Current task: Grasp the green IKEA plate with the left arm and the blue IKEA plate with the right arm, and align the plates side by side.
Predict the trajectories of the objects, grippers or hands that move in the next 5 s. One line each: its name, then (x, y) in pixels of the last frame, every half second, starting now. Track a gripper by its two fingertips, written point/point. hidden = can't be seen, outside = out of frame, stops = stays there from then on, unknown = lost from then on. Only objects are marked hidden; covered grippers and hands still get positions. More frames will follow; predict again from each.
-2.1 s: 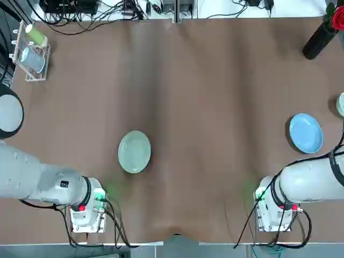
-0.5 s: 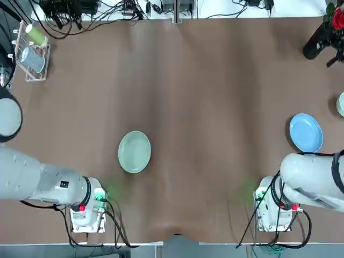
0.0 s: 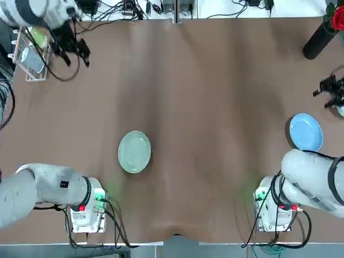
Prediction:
green plate: (134, 152) (134, 152) (134, 152) (134, 152) (134, 152) (134, 152) (135, 151) (137, 147) (143, 136) (148, 129) (152, 122)
blue plate: (306, 133) (306, 133) (306, 133) (298, 126) (290, 118) (271, 107) (257, 101) (250, 100) (241, 99) (233, 96) (225, 95)
left gripper: (69, 65)/(88, 66) (92, 103)/(110, 107) (110, 124)/(128, 127) (119, 134)/(136, 138) (128, 144)/(144, 148) (132, 142)/(147, 146) (133, 140)/(147, 144) (135, 133)/(149, 137) (141, 124)/(154, 127) (145, 118)/(158, 121) (149, 112)/(162, 115)
right gripper: (313, 95)/(325, 106) (304, 113)/(314, 124) (292, 123)/(301, 132) (285, 116)/(293, 125) (277, 109)/(285, 118) (259, 97)/(266, 107) (243, 92)/(250, 101) (232, 88)/(238, 98) (223, 86)/(229, 97) (216, 84)/(221, 96) (206, 83)/(211, 95)

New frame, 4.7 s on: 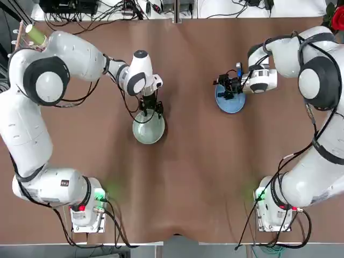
green plate: (149, 126) (154, 120) (159, 113) (162, 106) (165, 101) (171, 98) (175, 95) (178, 94) (180, 95) stops
blue plate: (230, 96) (221, 95) (214, 95) stops
left gripper: (146, 116)/(160, 118) (150, 110)/(164, 112) (155, 103)/(168, 105) (157, 97)/(170, 98) (160, 93)/(173, 94) (164, 91)/(177, 91) (168, 88)/(181, 87) (171, 88)/(184, 86) (174, 88)/(187, 85) (176, 88)/(190, 85) (178, 88)/(191, 85)
right gripper: (213, 83)/(218, 95) (202, 82)/(207, 95) (193, 80)/(198, 93) (195, 77)/(199, 91) (196, 76)/(200, 89) (196, 76)/(201, 89) (197, 76)/(201, 89) (200, 68)/(206, 79) (211, 53)/(218, 60) (225, 44)/(234, 47) (240, 40)/(250, 40)

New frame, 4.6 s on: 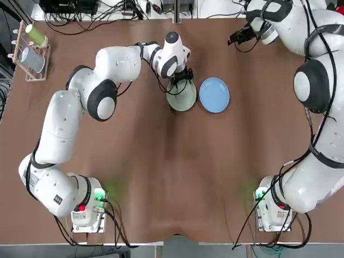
left gripper: (177, 88)/(190, 84) (178, 89)/(191, 85) (179, 89)/(192, 85) (180, 89)/(193, 86) (180, 90)/(194, 86) (181, 91)/(195, 87) (182, 92)/(196, 88) (183, 92)/(197, 88) (180, 85)/(194, 82) (174, 74)/(189, 71) (150, 51)/(167, 47)
right gripper: (228, 43)/(237, 45) (243, 39)/(253, 39) (258, 36)/(270, 33) (274, 29)/(287, 26) (295, 15)/(312, 16) (305, 6)/(325, 9) (302, 5)/(323, 5) (302, 4)/(323, 5) stops

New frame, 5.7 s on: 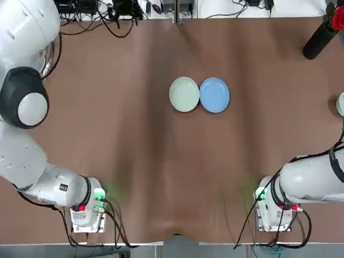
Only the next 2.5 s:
left gripper: (119, 28)/(137, 25) (81, 19)/(100, 15) (65, 19)/(85, 16) (52, 17)/(71, 14) (47, 15)/(67, 12) (47, 15)/(67, 12)

